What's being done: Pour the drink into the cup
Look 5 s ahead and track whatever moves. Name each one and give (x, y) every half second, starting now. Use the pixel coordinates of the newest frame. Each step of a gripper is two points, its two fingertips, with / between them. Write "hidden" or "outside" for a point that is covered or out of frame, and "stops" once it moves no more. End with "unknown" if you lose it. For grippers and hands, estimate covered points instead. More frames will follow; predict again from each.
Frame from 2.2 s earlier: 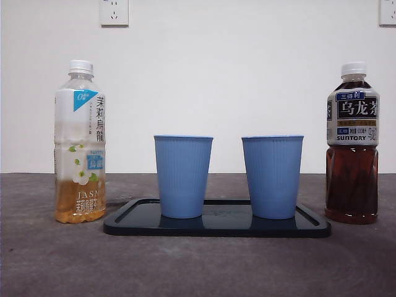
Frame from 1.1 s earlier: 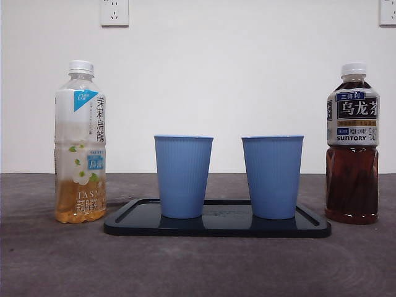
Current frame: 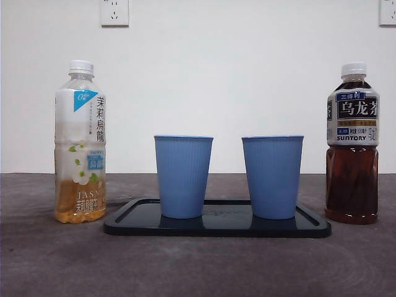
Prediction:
dark oolong tea bottle: (352, 145) (352, 145) (352, 145) (352, 145) (352, 145) (355, 145) (364, 119) (375, 82) (378, 92) (367, 110) (370, 107)
right gripper: outside outside (365, 47)/(395, 74) (337, 103)/(390, 122) (320, 127)/(374, 142) (329, 130)/(368, 140) (335, 103)/(374, 111) (347, 75)/(378, 75) (358, 101)/(374, 90) (355, 131)/(359, 113) (361, 131)/(356, 114)

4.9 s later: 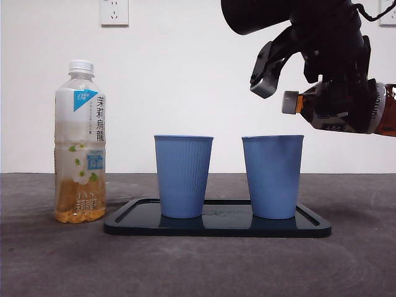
dark oolong tea bottle: (369, 109) (366, 101) (348, 96) (376, 121) (363, 144) stops
left gripper: outside outside outside (53, 0)/(9, 4) (60, 0)/(17, 23) (63, 0)/(20, 30) (65, 10)/(19, 56) (84, 60)/(33, 93) (103, 121)/(53, 137) (119, 127)/(76, 134) (111, 131)/(78, 133)
right gripper: (360, 132)/(355, 115) (358, 123)/(355, 108) (323, 102)/(346, 90) (349, 117)/(386, 121) (338, 135)/(377, 134) (328, 122)/(380, 124) (359, 47)/(393, 55) outside outside outside outside

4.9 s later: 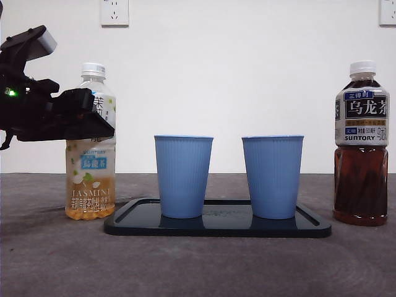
jasmine tea bottle with white label: (91, 144) (69, 133) (67, 118) (76, 109) (81, 103) (80, 93) (72, 73) (62, 72) (67, 127) (80, 143) (78, 144)
left gripper: (114, 132)/(80, 135) (100, 125)/(68, 122) (96, 122)/(78, 111) (96, 126)/(92, 113) (97, 127)/(100, 113) (100, 113)/(96, 99) (103, 78)/(79, 65) (94, 66)/(58, 62) (93, 116)/(54, 119) (105, 132)/(64, 135) (107, 122)/(57, 127)

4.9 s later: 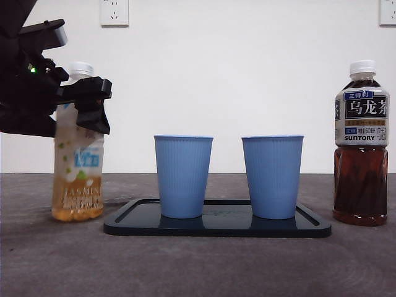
left gripper: (108, 132)/(61, 136) (101, 84)/(39, 94) outside outside outside outside outside outside outside outside outside

